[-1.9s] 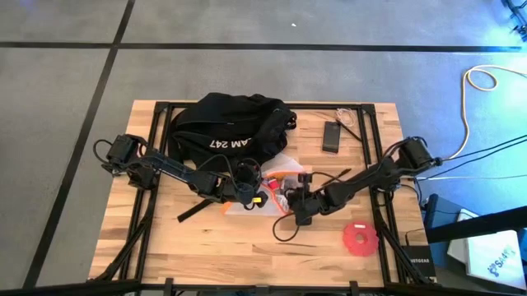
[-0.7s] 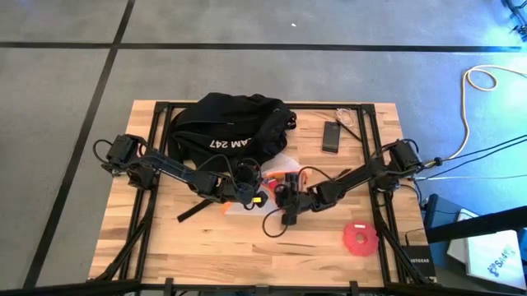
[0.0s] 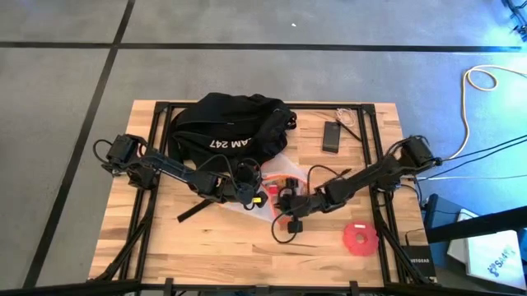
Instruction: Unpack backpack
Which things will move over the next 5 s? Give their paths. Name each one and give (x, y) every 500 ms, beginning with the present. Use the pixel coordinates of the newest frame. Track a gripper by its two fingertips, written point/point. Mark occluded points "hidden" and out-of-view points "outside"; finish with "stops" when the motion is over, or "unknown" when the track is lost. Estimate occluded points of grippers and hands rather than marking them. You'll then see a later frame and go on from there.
robot's right gripper: (275, 206)/(275, 206) (305, 194)/(305, 191) (329, 183)/(326, 173) (330, 180)/(327, 172) (337, 182)/(334, 174) (340, 182)/(336, 174) (338, 179)/(337, 174) (337, 180)/(335, 177) (336, 178)/(336, 178) (325, 190)/(325, 190) (298, 208)/(298, 207)

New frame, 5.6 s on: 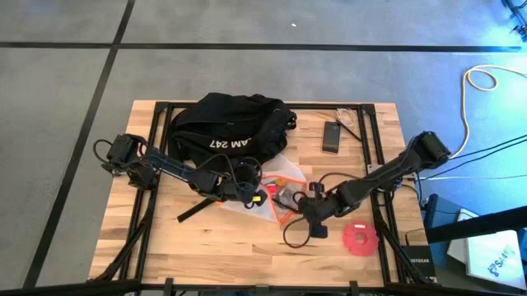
robot's right gripper: (305, 213)/(305, 213) (299, 213)/(299, 213) (280, 198)/(280, 198) (282, 189)/(282, 189) (313, 175)/(313, 175) (342, 137)/(342, 137) (349, 128)/(351, 126) (342, 131)/(349, 123) (345, 133)/(349, 129) (346, 133)/(347, 131) (348, 126)/(349, 125)

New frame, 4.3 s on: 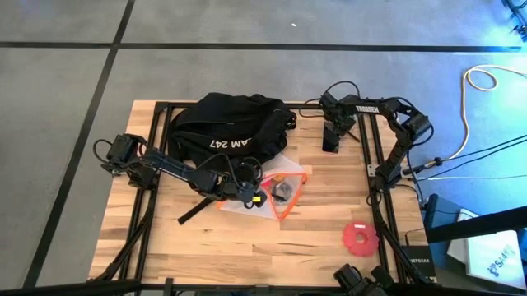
black pen: (348, 132) (348, 131) (348, 125) (312, 160) (291, 177) (281, 184) (271, 189) stops
robot's right gripper: (346, 133)/(348, 131) (347, 131)/(347, 130) (345, 124)/(346, 123) (302, 148)/(302, 147) (290, 185)/(290, 183) (275, 190)/(275, 188) stops

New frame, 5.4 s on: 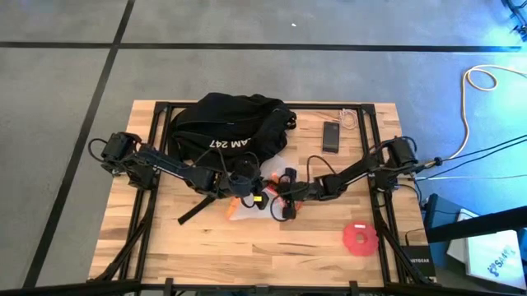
robot's right gripper: (272, 193)/(272, 192) (268, 192)/(268, 191) (281, 192)/(281, 192) (309, 159)/(309, 158) (329, 121)/(330, 120) (327, 118)/(335, 116) (332, 119)/(345, 119) (331, 118)/(344, 119) (331, 116)/(343, 119) stops

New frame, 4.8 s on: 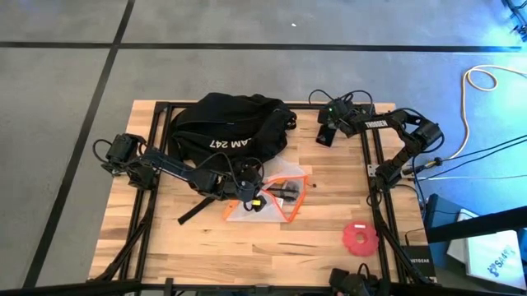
robot's right gripper: (332, 116)/(344, 119) (329, 111)/(342, 113) (321, 122)/(334, 124) (312, 147)/(324, 146) (307, 174)/(319, 169) (327, 224)/(333, 211) (350, 241)/(361, 230) (347, 248)/(358, 237) (345, 247)/(357, 239) (339, 251)/(350, 242) (338, 248)/(345, 236)

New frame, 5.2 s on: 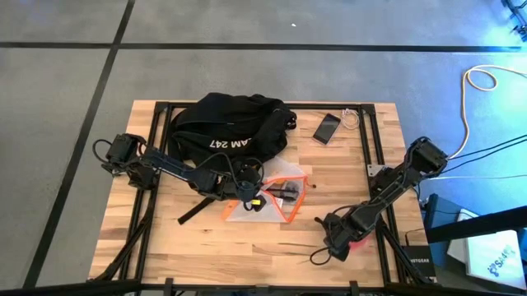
red plastic spool: (352, 233) (340, 224) (318, 209) (296, 194) (282, 189) (279, 189) (279, 191) (283, 196) (281, 197) stops
robot's right gripper: (340, 244)/(346, 233) (334, 238)/(338, 229) (312, 228)/(314, 219) (296, 216)/(296, 206) (289, 202)/(287, 193) (284, 202)/(283, 192) (284, 206)/(283, 188) (303, 212)/(302, 199) (296, 217)/(296, 210) (286, 214)/(286, 206) (285, 214)/(285, 206)

